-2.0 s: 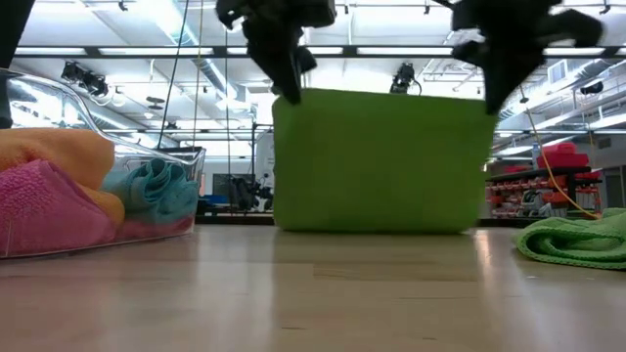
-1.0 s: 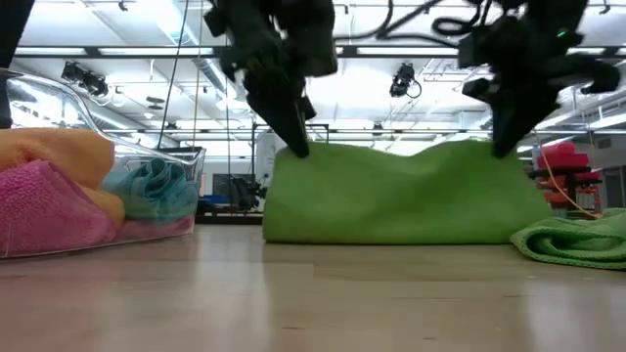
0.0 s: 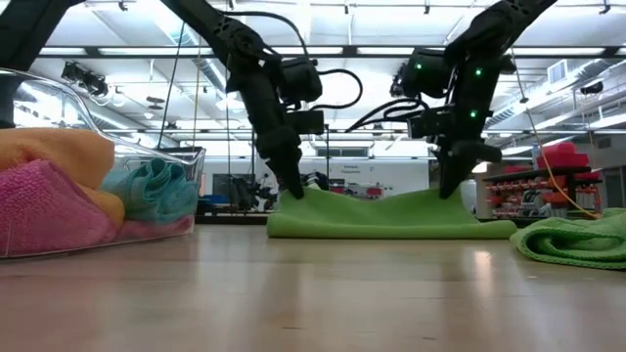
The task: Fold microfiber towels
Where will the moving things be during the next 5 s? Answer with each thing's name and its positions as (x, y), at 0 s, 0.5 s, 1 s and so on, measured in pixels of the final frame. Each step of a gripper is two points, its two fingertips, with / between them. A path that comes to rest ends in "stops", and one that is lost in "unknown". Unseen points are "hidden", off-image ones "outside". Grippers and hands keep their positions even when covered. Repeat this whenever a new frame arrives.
green microfiber towel: (389, 217) (389, 218) (385, 219) (378, 224) (376, 227) (376, 227) (379, 228) (370, 234) stops
robot's left gripper: (301, 196)/(301, 196) (301, 209)/(301, 209) (300, 210)/(300, 210) (295, 211)/(295, 212) (291, 208)/(290, 211) (293, 203)/(287, 207) (285, 232)/(278, 235) (313, 224)/(301, 224) (275, 215)/(260, 216) (268, 231)/(240, 248) (263, 239)/(246, 248)
robot's right gripper: (444, 197)/(444, 197) (434, 195)/(434, 194) (426, 192)/(426, 192) (427, 193)/(426, 191) (432, 196)/(431, 191) (413, 191)/(411, 190) (433, 207)/(425, 207) (439, 184)/(431, 186) (438, 173)/(429, 177) (428, 165)/(419, 167) (427, 164)/(418, 166)

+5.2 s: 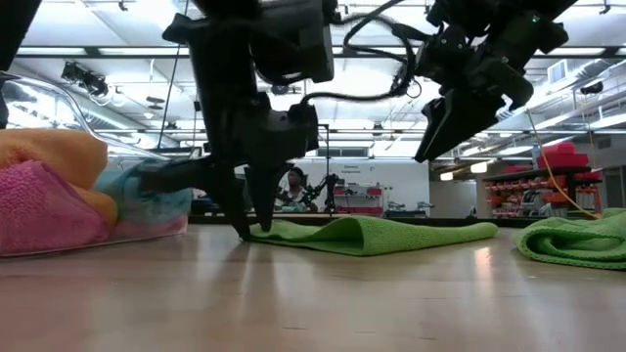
green microfiber towel: (370, 235) (368, 235) (368, 235) (370, 235) (370, 234) (360, 230) (354, 231) stops
robot's left gripper: (266, 230)/(248, 238) (270, 213)/(247, 222) (263, 226)/(240, 238) (254, 236)/(248, 239) (251, 220)/(250, 220) (253, 188)/(253, 189) (246, 190)/(245, 190) (237, 199)/(237, 199) stops
robot's right gripper: (427, 159)/(418, 161) (428, 155)/(419, 157) (427, 154)/(418, 157) (423, 151)/(415, 154) (418, 127)/(404, 135) (423, 139)/(408, 145) (417, 182)/(401, 172) (363, 247)/(349, 213) (343, 230)/(336, 209) (346, 241)/(337, 219) (351, 246)/(350, 242)

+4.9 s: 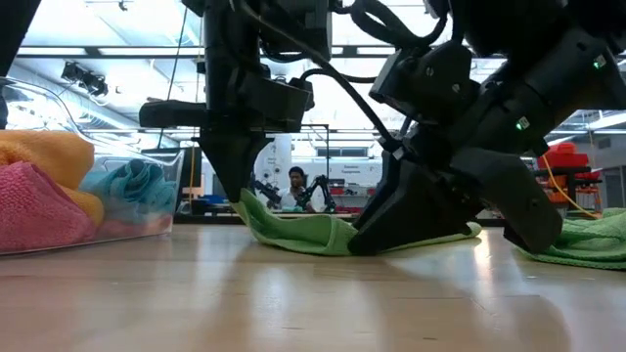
green microfiber towel: (352, 232) (342, 215) (362, 205) (371, 212) (381, 219) (387, 224) (387, 226) stops
robot's left gripper: (237, 200)/(235, 201) (230, 202)/(227, 202) (275, 179)/(272, 179) (307, 178)/(305, 178) (322, 187)/(321, 188) (325, 207)/(323, 208) (329, 211)/(326, 213) (329, 202)/(319, 209) (322, 194)/(312, 197) (332, 195)/(315, 199) (320, 210)/(298, 215)
robot's right gripper: (352, 248)/(349, 239) (360, 208)/(359, 207) (401, 180)/(401, 180) (425, 192)/(424, 192) (440, 209)/(439, 208) (447, 214)/(446, 213) (449, 220)/(448, 218) (465, 225)/(460, 218) (469, 180)/(465, 177) (433, 189)/(431, 188) (448, 243)/(447, 238)

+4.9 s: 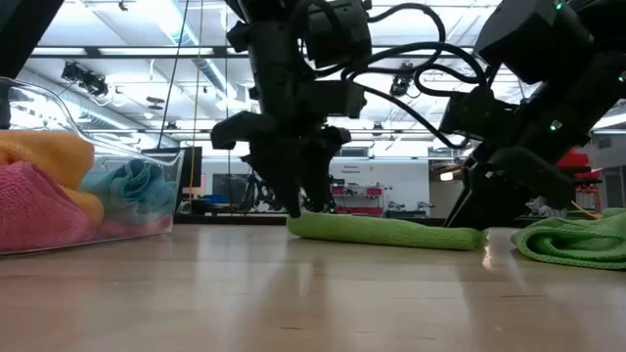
green microfiber towel: (387, 231) (389, 231) (389, 231) (393, 231) (382, 226) (372, 222) (366, 220) (358, 214) stops
robot's left gripper: (321, 208)/(298, 214) (319, 209)/(300, 215) (323, 223)/(301, 241) (319, 228)/(313, 235) (308, 224)/(307, 224) (298, 206)/(296, 207) (294, 203)/(292, 204) (290, 193)/(288, 193) stops
robot's right gripper: (448, 243)/(446, 237) (440, 181)/(437, 182) (445, 174)/(441, 176) (440, 159)/(434, 163) (421, 190)/(417, 191) (404, 186)/(400, 184) (389, 234)/(390, 213) (408, 243)/(407, 218) (415, 237)/(411, 217) (423, 243)/(418, 223) (420, 243)/(413, 220)

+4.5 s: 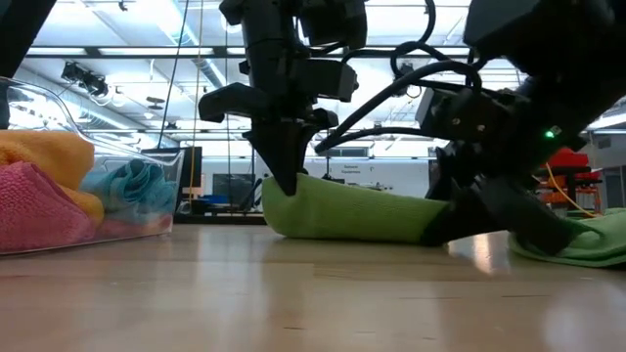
green microfiber towel: (358, 214) (356, 216) (353, 218) (351, 220) (353, 221) (354, 217) (357, 200) (367, 201) (383, 205) (388, 201) (391, 195)
robot's left gripper: (294, 193)/(292, 193) (294, 193)/(292, 194) (290, 193)/(287, 192) (276, 201)/(258, 196) (287, 219)/(272, 229) (286, 218)/(270, 236) (298, 196)/(288, 208) (304, 213)/(291, 226) (315, 192)/(302, 199) (320, 161)/(309, 167) (322, 160)/(311, 166)
robot's right gripper: (423, 243)/(418, 223) (420, 243)/(413, 220) (424, 245)/(421, 240) (430, 245)/(428, 242) (433, 245)/(431, 242) (432, 236)/(430, 233) (422, 199)/(420, 198) (433, 203)/(432, 202) (452, 204)/(450, 203) (453, 218)/(453, 219) (461, 202)/(460, 203)

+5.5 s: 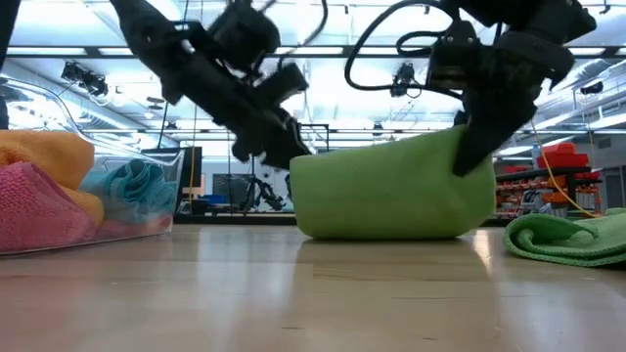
green microfiber towel: (393, 190) (400, 193) (405, 195) (405, 197) (409, 201) (413, 208) (412, 212) (407, 212) stops
robot's left gripper: (326, 171)/(325, 173) (351, 202)/(352, 203) (351, 231)/(351, 232) (347, 241)/(346, 241) (344, 246)/(343, 246) stops
robot's right gripper: (457, 175)/(456, 177) (469, 179)/(466, 182) (474, 182)/(471, 183) (466, 183)/(465, 185) (458, 192)/(458, 193) (456, 205)/(457, 206) (447, 210)/(449, 211) (438, 207)/(440, 208) (438, 210)/(443, 211) (456, 184)/(459, 186) (394, 148)/(392, 152)

